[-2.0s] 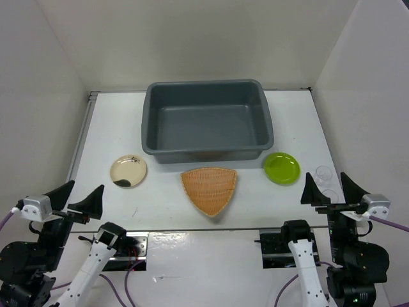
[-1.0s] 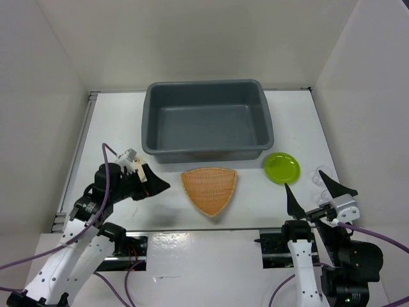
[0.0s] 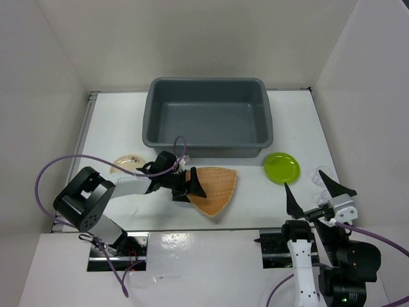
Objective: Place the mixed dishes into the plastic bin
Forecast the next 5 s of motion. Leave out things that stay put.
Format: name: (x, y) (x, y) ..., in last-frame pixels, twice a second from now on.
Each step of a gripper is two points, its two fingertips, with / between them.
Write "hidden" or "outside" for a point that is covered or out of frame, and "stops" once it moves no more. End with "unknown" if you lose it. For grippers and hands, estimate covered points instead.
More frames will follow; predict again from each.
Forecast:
triangular woven basket tray: (210, 189) (220, 199) (225, 125) (230, 107) (225, 117) (225, 122) stops
robot's left gripper: (192, 200)/(205, 195) (199, 199)/(199, 199) (203, 124)/(203, 124) (213, 120)/(213, 120) (212, 119)/(212, 119) (207, 131)/(216, 123) (164, 75)/(185, 63) (106, 153)/(118, 134) (121, 181)/(128, 161) (119, 178)/(125, 158) (117, 176)/(121, 156)

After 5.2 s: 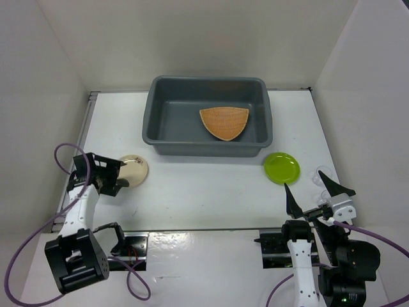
beige patterned plate: (130, 171) (130, 169) (133, 159) (124, 131) (159, 102) (221, 103) (227, 114) (228, 120) stops
robot's left gripper: (121, 184)/(125, 164) (126, 190)/(129, 170) (129, 172)/(129, 172) (106, 142)/(106, 142) (158, 106)/(158, 106) (207, 109)/(207, 109) (215, 119)/(216, 119) (209, 123)/(216, 117) (200, 102)/(219, 100) (150, 149)/(171, 146) (122, 157)/(146, 151)
robot's right gripper: (286, 179)/(318, 167) (286, 179)/(318, 167) (286, 179)/(318, 167) (286, 179)/(318, 168) (286, 179)/(318, 167) (287, 179)/(319, 167) (287, 179)/(319, 167) (287, 179)/(319, 167) (291, 171)/(323, 161) (288, 172)/(307, 157) (273, 187)/(284, 169)

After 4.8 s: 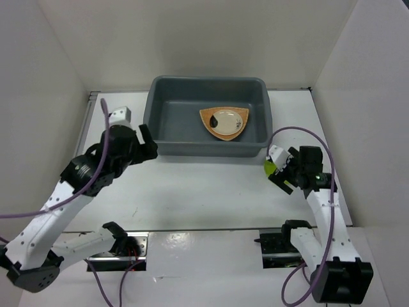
green plate: (282, 168) (282, 168) (285, 167) (288, 165) (304, 137) (256, 114) (236, 119) (227, 121) stops
robot's left gripper: (134, 149)/(157, 144) (111, 165)/(136, 159) (109, 165)/(134, 158) (108, 165)/(133, 158) (107, 165)/(133, 157) (106, 165)/(131, 157) (102, 166)/(127, 157) stops
robot's right gripper: (282, 182)/(295, 164) (270, 185)/(281, 168) (274, 183)/(279, 175) (280, 175)/(280, 175) (296, 152)/(296, 152) (256, 124)/(256, 124) (230, 132)/(230, 132) (224, 134)/(227, 121) (286, 113)/(304, 99) (319, 174)/(335, 165) (311, 188)/(326, 178)

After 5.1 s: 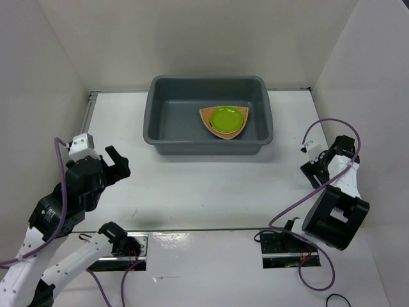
robot's left gripper: (102, 166)/(127, 158) (100, 167)/(124, 158) (97, 168)/(121, 159) (95, 169)/(119, 159) (94, 169)/(118, 160) (98, 168)/(122, 159) (92, 170)/(116, 160) (96, 169)/(120, 159) (94, 170)/(118, 160) stops
robot's right gripper: (312, 186)/(327, 177) (308, 175)/(322, 164) (300, 178)/(314, 168) (304, 178)/(309, 175) (300, 126)/(301, 125) (215, 95)/(216, 93) (188, 116)/(188, 115) (188, 129)/(188, 128) (187, 124)/(193, 107) (237, 95)/(257, 77) (305, 180)/(328, 167)

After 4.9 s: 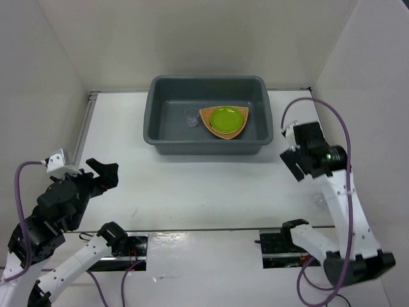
clear plastic cup: (328, 200) hidden hidden hidden hidden hidden hidden hidden hidden (192, 132) (192, 132)
robot's right gripper: (302, 171)/(325, 158) (309, 194)/(332, 181) (316, 199)/(336, 187) (319, 205)/(336, 193) (318, 205)/(330, 197) (321, 194)/(334, 186) (275, 128)/(285, 113) (198, 126)/(203, 111) (190, 139)/(194, 125) (187, 134)/(192, 119) (189, 114)/(199, 94)

